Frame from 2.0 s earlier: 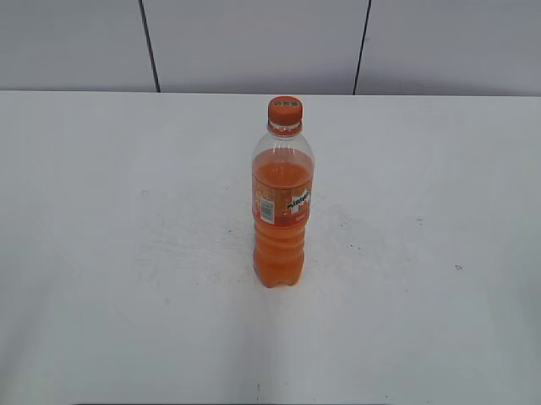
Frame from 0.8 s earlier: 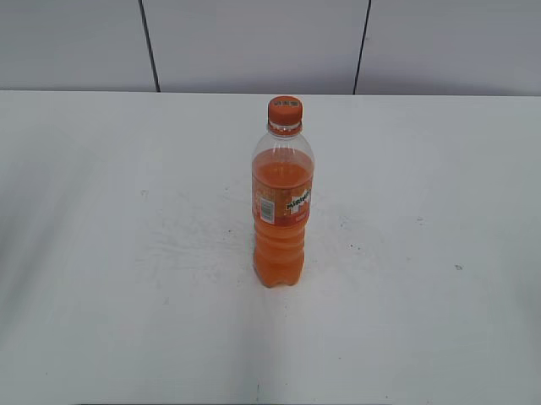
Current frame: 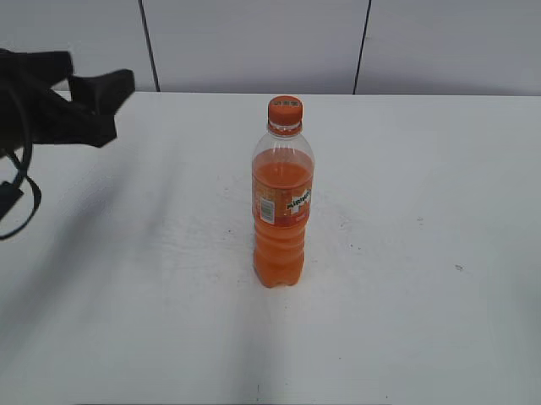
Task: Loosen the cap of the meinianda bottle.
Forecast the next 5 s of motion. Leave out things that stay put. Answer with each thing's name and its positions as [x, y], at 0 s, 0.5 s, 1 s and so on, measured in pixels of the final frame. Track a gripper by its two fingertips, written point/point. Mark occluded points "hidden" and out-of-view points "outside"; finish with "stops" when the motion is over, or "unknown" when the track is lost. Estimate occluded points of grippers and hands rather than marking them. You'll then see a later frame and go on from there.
robot's left gripper: [79, 62]/[120, 71] [154, 127]/[170, 158] [230, 175]/[237, 218] [292, 196]/[297, 237] [304, 197]/[309, 228] stops
robot's right gripper: outside outside outside outside outside outside outside outside outside [523, 76]/outside [360, 18]/[418, 32]

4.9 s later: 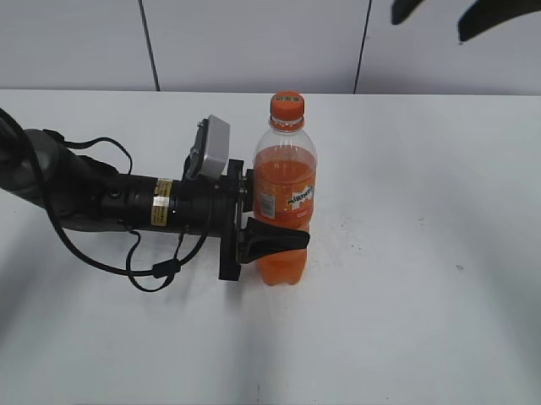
orange bottle cap: [287, 106] [287, 106] [287, 106] [287, 106] [286, 107] [284, 108] [282, 109] [281, 108] [283, 107] [286, 102] [287, 83]
robot's right gripper: [390, 21]/[447, 35] [281, 54]/[342, 67] [247, 82]/[309, 94] [248, 99]/[302, 108] [259, 101]/[297, 107] [264, 117]/[298, 121] [263, 122]/[292, 119] [267, 131]/[277, 113] [279, 128]/[283, 107] [283, 126]/[286, 105] [283, 104]/[287, 81]

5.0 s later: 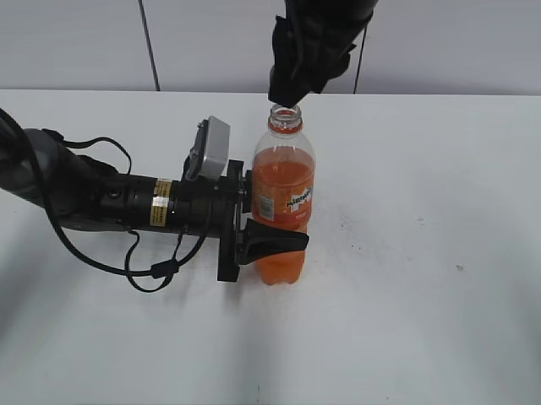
orange bottle cap: [287, 82] [409, 67] [515, 102] [525, 206] [521, 240] [518, 249] [515, 255] [511, 262] stops
robot's left gripper: [306, 203]/[310, 229] [306, 203]/[310, 229] [306, 203]/[310, 229] [306, 203]/[310, 229] [306, 203]/[310, 229] [306, 203]/[310, 229] [306, 202]/[310, 229] [306, 197]/[311, 234] [309, 140]/[317, 181] [307, 29]/[318, 77] outside
robot's right gripper: [282, 98]/[287, 76] [354, 39]/[374, 26] [496, 115]/[519, 114] [506, 217]/[528, 217] [505, 246]/[526, 246] [498, 257]/[525, 257] [489, 258]/[529, 260] [498, 237]/[539, 238] [513, 203]/outside [532, 171]/outside outside

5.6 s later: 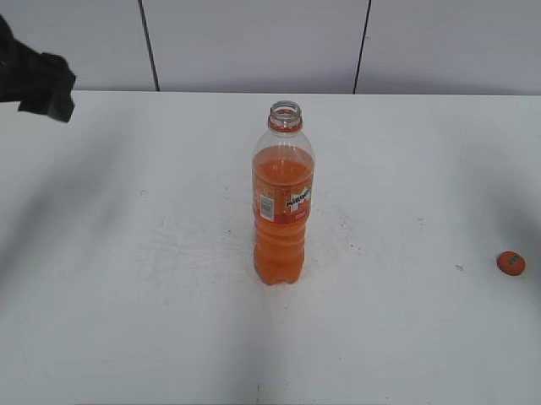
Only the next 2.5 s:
robot's left gripper: [12, 103]/[66, 110] outside outside outside stops

